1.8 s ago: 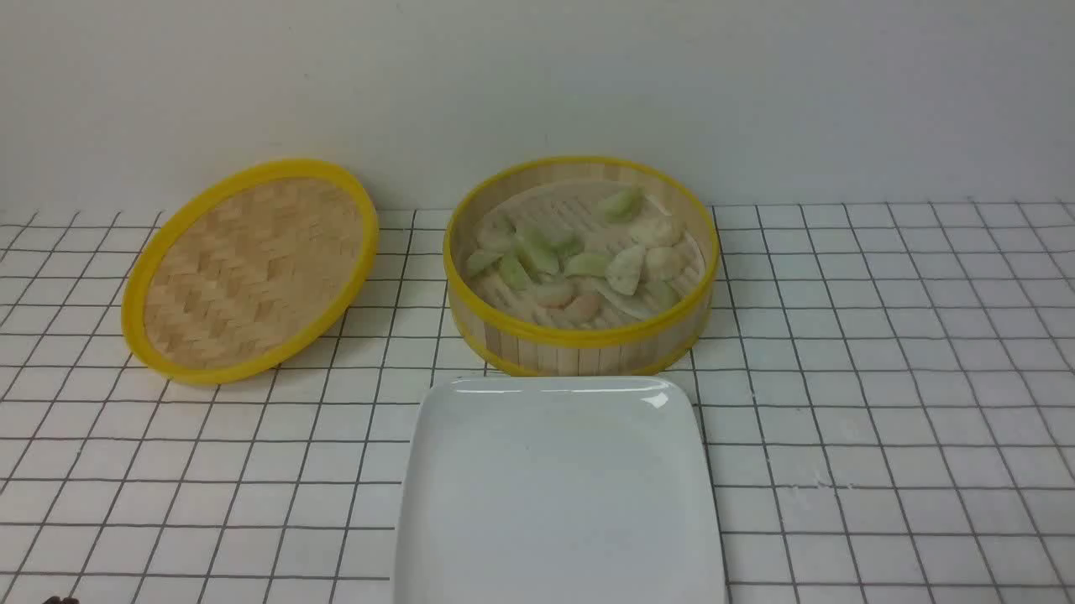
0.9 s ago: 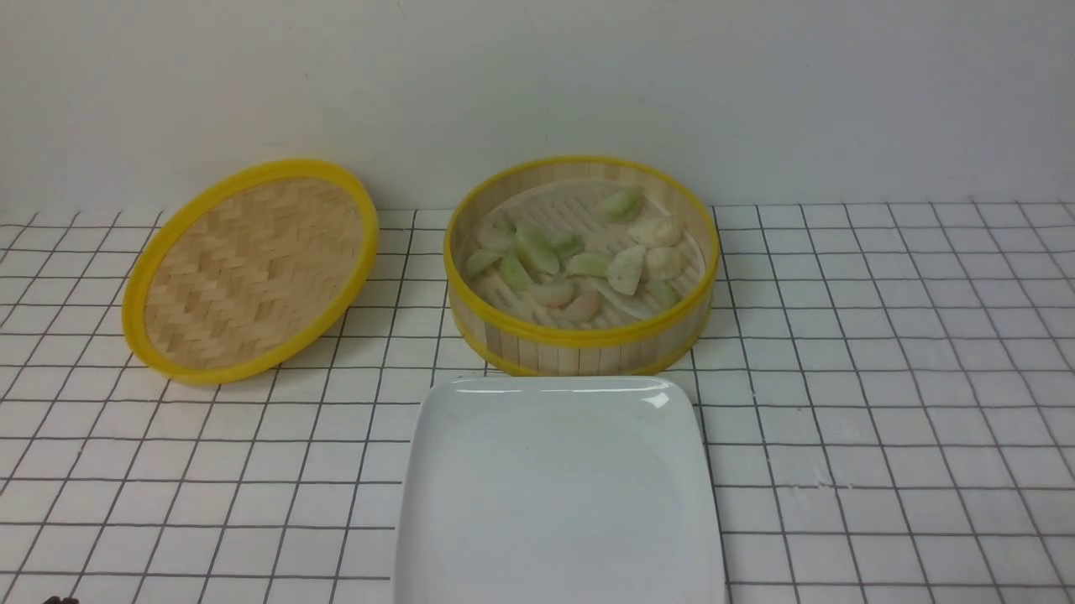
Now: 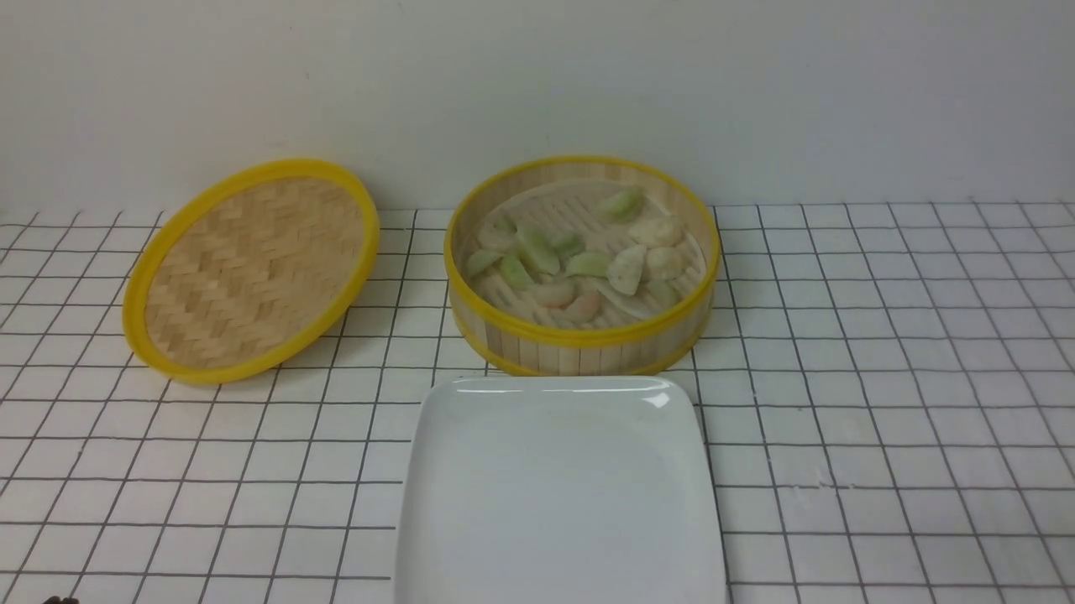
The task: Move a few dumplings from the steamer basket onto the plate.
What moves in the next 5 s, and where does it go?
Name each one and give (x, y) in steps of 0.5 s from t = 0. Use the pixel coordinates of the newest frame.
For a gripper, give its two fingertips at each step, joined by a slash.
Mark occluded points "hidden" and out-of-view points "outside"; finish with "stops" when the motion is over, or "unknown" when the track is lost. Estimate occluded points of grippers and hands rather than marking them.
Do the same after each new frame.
white dumpling: (663, 262) (663, 262) (663, 262) (663, 262) (663, 262) (663, 262) hidden (687, 164) (659, 316) (610, 457) (590, 482)
robot's left gripper: outside (58, 542)/(58, 542) outside (214, 386)/(214, 386) (201, 419)/(201, 419) (195, 414)/(195, 414) (204, 415)/(204, 415) (210, 414)/(210, 414) (230, 392)/(230, 392) (408, 278)/(408, 278) (488, 212)/(504, 220)
robot's right gripper: outside outside outside (829, 120)/(830, 120) (660, 224)/(672, 221) (658, 257)/(699, 237) (639, 268)/(677, 247) (654, 202)/(673, 193) (618, 233)/(641, 227) (571, 464)/(604, 448) (606, 375)/(652, 348)

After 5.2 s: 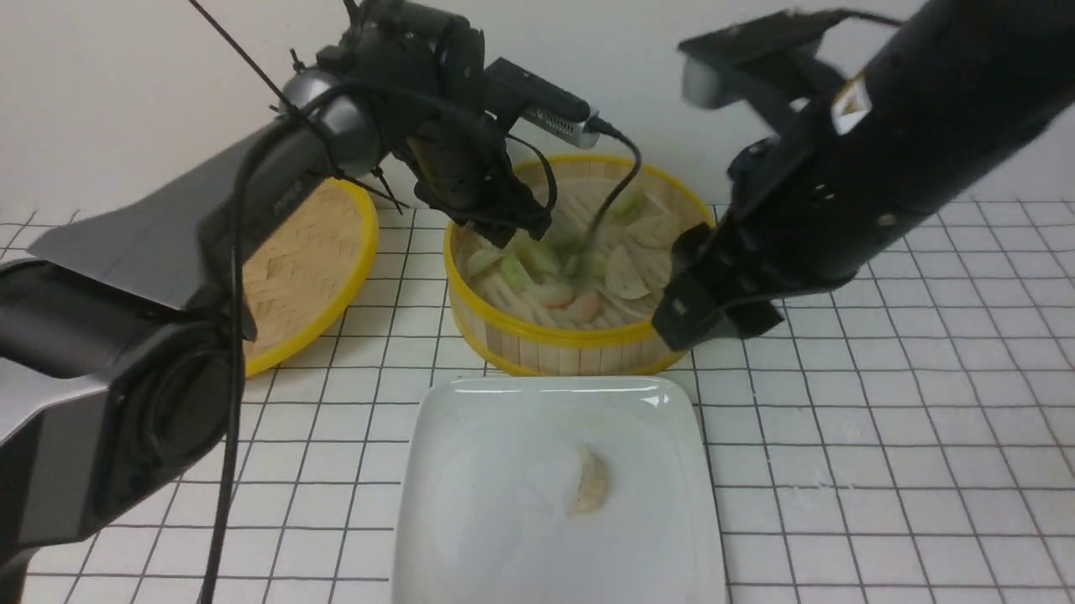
green dumpling: (514, 272) (514, 272) (514, 272) (514, 272) (514, 272) (509, 253) (498, 317) (487, 403) (496, 447) (499, 465) (499, 465)
robot's left gripper: (473, 215)/(504, 234) (488, 235)/(520, 257) (492, 280)/(492, 280) (498, 233)/(505, 236) (492, 264)/(536, 268) (500, 265)/(520, 267) (546, 153)/(570, 155) (484, 396)/(506, 404) (492, 361)/(528, 375) (439, 140)/(439, 140) (230, 241)/(230, 241)
robot's right gripper: (673, 330)/(720, 300) (898, 191)/(953, 145) (1005, 166)/(1059, 113) (1005, 166)/(1059, 113) (1005, 167)/(1058, 115) (1005, 167)/(1058, 115) (1028, 155)/outside outside outside outside outside

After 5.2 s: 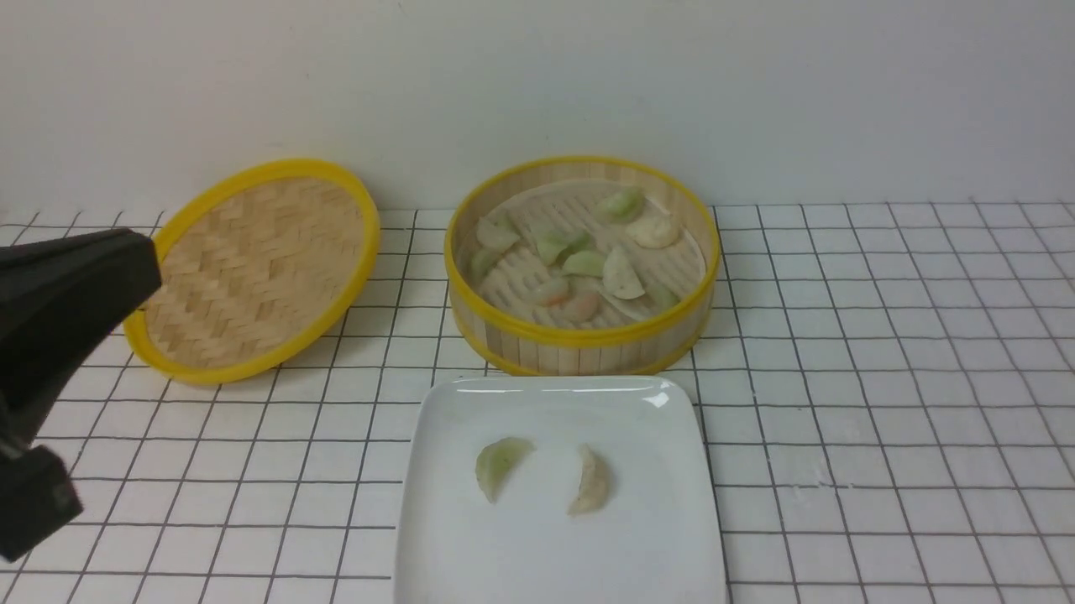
robot's left gripper: (146, 260)/(146, 260) (100, 299)/(100, 299) (24, 549)/(24, 549) outside stops

